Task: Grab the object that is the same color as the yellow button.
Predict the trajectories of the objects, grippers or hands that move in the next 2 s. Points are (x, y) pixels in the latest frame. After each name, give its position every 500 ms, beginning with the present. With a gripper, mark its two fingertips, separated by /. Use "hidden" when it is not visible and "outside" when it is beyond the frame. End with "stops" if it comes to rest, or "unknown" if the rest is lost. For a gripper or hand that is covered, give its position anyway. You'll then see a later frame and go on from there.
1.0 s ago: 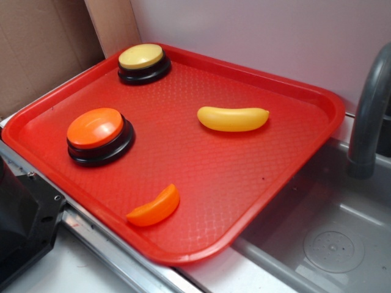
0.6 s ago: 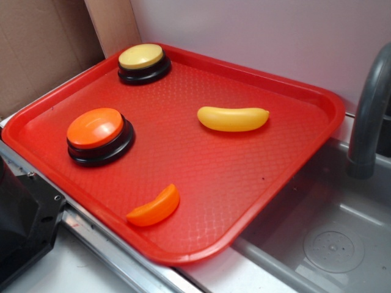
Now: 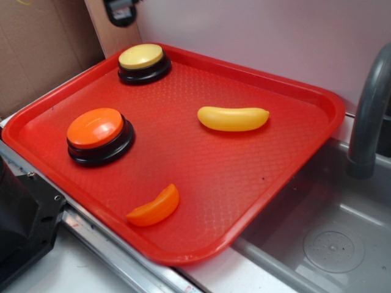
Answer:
yellow toy banana: (233, 119) (233, 119) (233, 119) (207, 99) (181, 78)
robot's right gripper: outside/(142, 28) (213, 74)/(204, 106) (238, 112)/(229, 143) (245, 132)/(238, 157) (219, 117)/(216, 138)

